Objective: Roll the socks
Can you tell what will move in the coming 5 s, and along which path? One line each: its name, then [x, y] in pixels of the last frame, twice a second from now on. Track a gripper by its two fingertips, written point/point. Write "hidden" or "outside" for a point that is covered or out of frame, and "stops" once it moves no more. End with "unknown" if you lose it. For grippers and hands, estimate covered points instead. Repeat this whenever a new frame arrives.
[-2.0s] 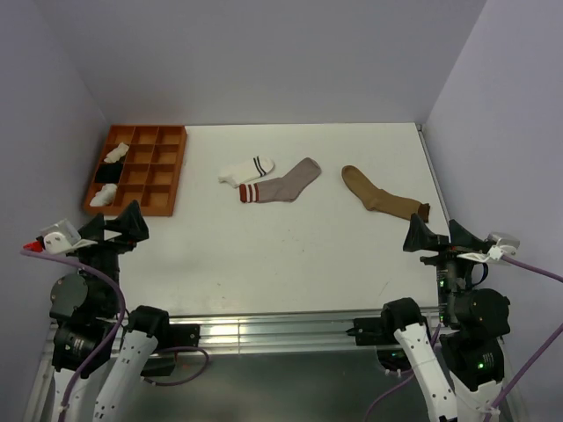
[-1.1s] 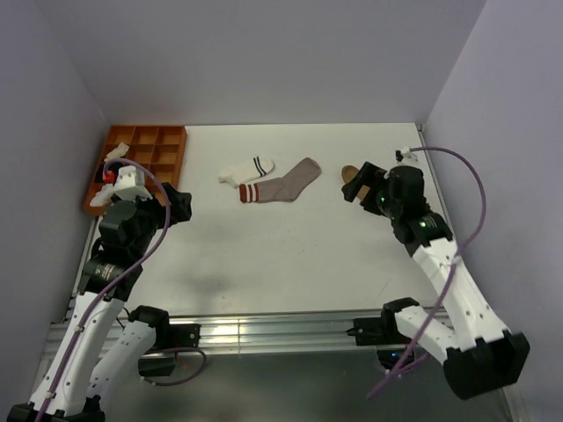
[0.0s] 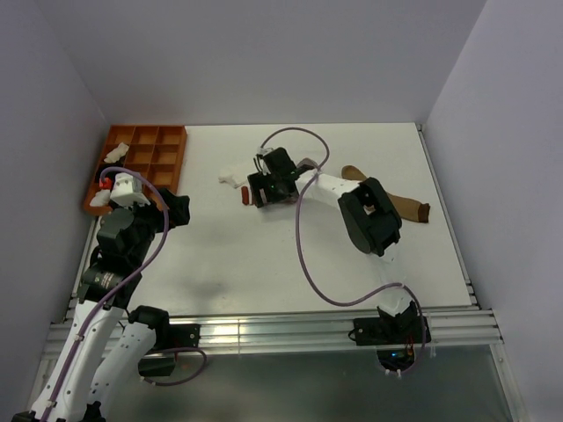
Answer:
grey sock with red-striped cuff: [284, 186] [304, 213] [304, 213] [303, 214] [302, 216] stops
robot's left gripper: [156, 202]/[186, 196] [156, 202]/[187, 197] [156, 202]/[187, 197] [156, 202]/[187, 197] [156, 202]/[187, 197] [157, 202]/[187, 197] [157, 202]/[187, 197] [157, 202]/[187, 197] [157, 202]/[188, 197] [172, 204]/[200, 199] [204, 220]/[226, 215]
robot's right gripper: [257, 204]/[278, 197] [287, 226]/[307, 218] [277, 230]/[286, 226] [272, 244]/[278, 240] [270, 246]/[280, 238] [274, 253]/[282, 246] [277, 253]/[286, 245] [277, 254]/[285, 247] [278, 252]/[279, 252] [275, 250]/[275, 250] [280, 244]/[280, 244]

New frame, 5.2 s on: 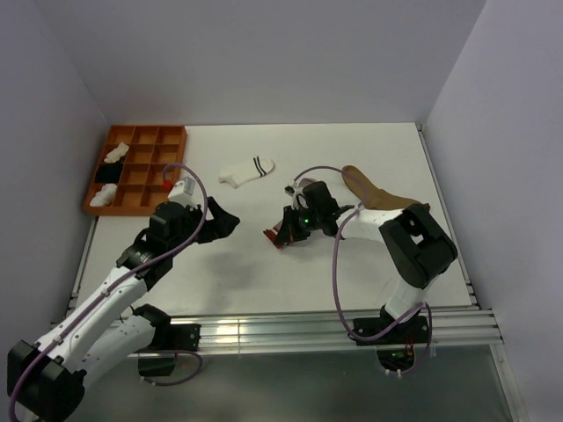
robot's left gripper: [216, 224]/[238, 219] [229, 237]/[248, 233] [240, 243]/[251, 240] [246, 251]/[254, 249] [253, 246]/[261, 244] [255, 244]/[262, 242] [258, 241]/[265, 239] [262, 239]/[264, 238] stops

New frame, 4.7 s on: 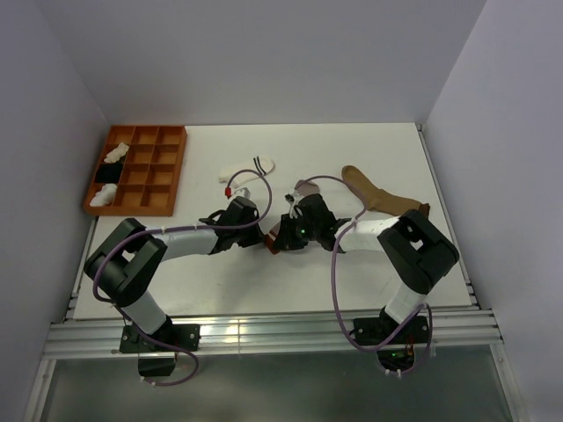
robot's left gripper: [262, 238]/[264, 238] [262, 239]/[264, 238] [262, 239]/[263, 238] [262, 239]/[263, 238] [262, 239]/[263, 238] [262, 239]/[263, 238] [262, 239]/[263, 238] [249, 237]/[264, 231] [249, 234]/[263, 227] [257, 242]/[269, 236] [266, 238]/[273, 233]

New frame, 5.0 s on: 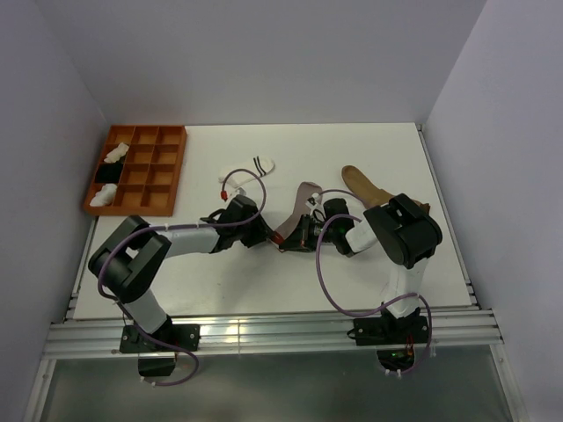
robot's right gripper: [281, 247]/[281, 247] [282, 246]/[283, 247] [281, 247]/[288, 245] [278, 248]/[285, 244] [276, 248]/[283, 243] [275, 248]/[282, 243] [269, 245]/[276, 240] [271, 252]/[277, 248] stops

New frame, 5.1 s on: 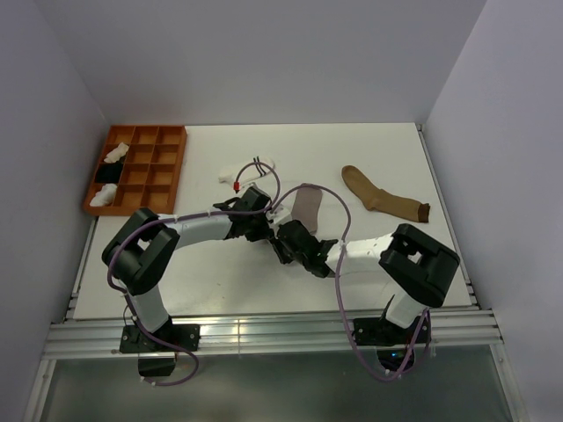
robot's left gripper: [269, 235]/[270, 235] [259, 238]/[270, 233] [257, 232]/[271, 223] [267, 241]/[280, 234] [272, 241]/[285, 234] [281, 238]/[287, 235] [283, 236]/[283, 236] [277, 235]/[277, 235] stops
robot's right gripper: [275, 249]/[280, 245] [279, 246]/[279, 246] [292, 246]/[292, 246] [295, 249]/[295, 249] [295, 249]/[295, 249] [295, 249]/[295, 249] [296, 247]/[298, 248] [285, 245]/[294, 241] [279, 255]/[287, 248] stops

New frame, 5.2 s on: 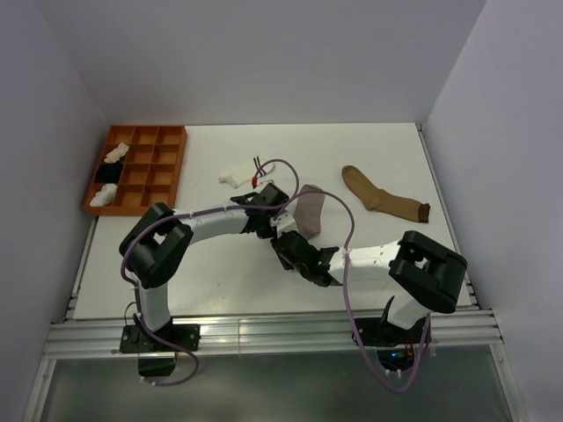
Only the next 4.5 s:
robot's left gripper: [278, 235]/[278, 235] [279, 235]/[279, 235] [279, 235]/[279, 235] [279, 235]/[279, 235] [271, 234]/[280, 232] [256, 230]/[276, 221] [266, 236]/[283, 228] [274, 236]/[287, 230] [281, 233]/[282, 233] [278, 232]/[279, 232]
robot's right gripper: [282, 252]/[290, 247] [284, 251]/[292, 246] [285, 249]/[293, 244] [286, 252]/[293, 248] [288, 247]/[288, 247] [293, 246]/[293, 246] [294, 246]/[294, 246] [292, 246]/[292, 246] [292, 246]/[292, 246] [287, 236]/[294, 234]

